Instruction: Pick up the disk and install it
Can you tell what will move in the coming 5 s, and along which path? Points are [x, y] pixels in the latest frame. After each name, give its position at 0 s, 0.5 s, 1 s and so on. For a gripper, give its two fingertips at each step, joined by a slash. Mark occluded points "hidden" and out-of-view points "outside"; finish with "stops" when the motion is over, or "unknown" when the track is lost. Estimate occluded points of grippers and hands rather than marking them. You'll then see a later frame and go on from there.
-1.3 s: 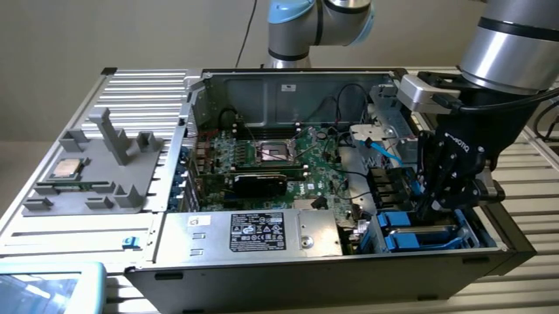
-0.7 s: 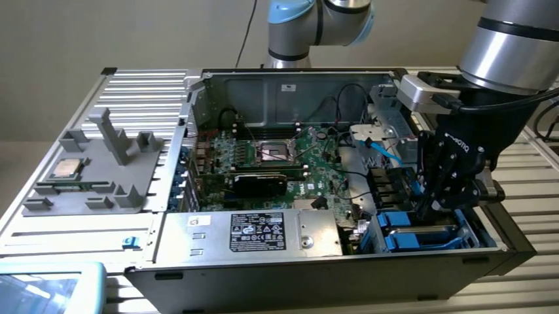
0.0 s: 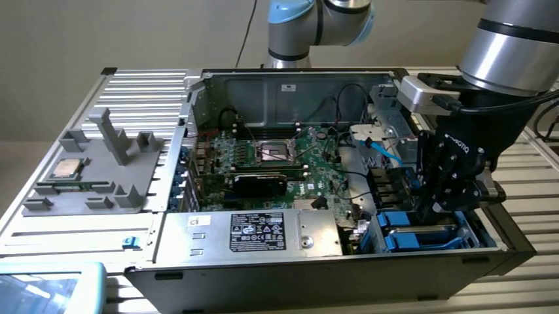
gripper: [426, 211]/[429, 215] [426, 208]/[432, 216] [432, 201]/[438, 210] [440, 194]/[447, 202] [447, 186]/[454, 195] [447, 181]/[454, 188] [446, 179]/[453, 187] [446, 179]/[453, 187] [446, 179]/[453, 187] [445, 179]/[453, 187] [436, 179]/[443, 187]

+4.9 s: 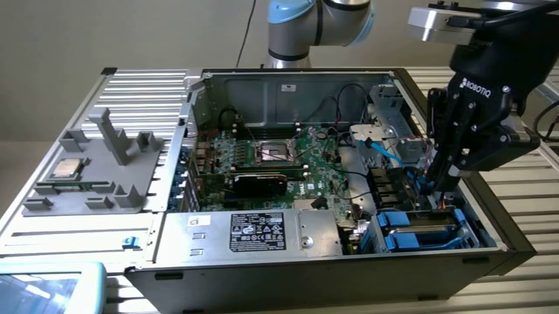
gripper: [438, 180]/[445, 187] [431, 179]/[438, 186] [427, 178]/[434, 185] [423, 176]/[429, 184] [422, 178]/[428, 186] [420, 179]/[425, 187] [419, 180]/[425, 188] [419, 181]/[424, 189] stops

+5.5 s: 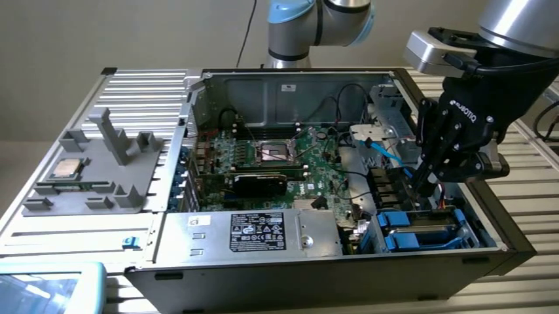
gripper: [421, 185]/[423, 188] [421, 185]/[422, 188] [420, 185]/[422, 188] [420, 186]/[422, 189] [422, 189]/[424, 192] [423, 193]/[425, 197] [423, 197]/[425, 200] [421, 198]/[422, 202] stops

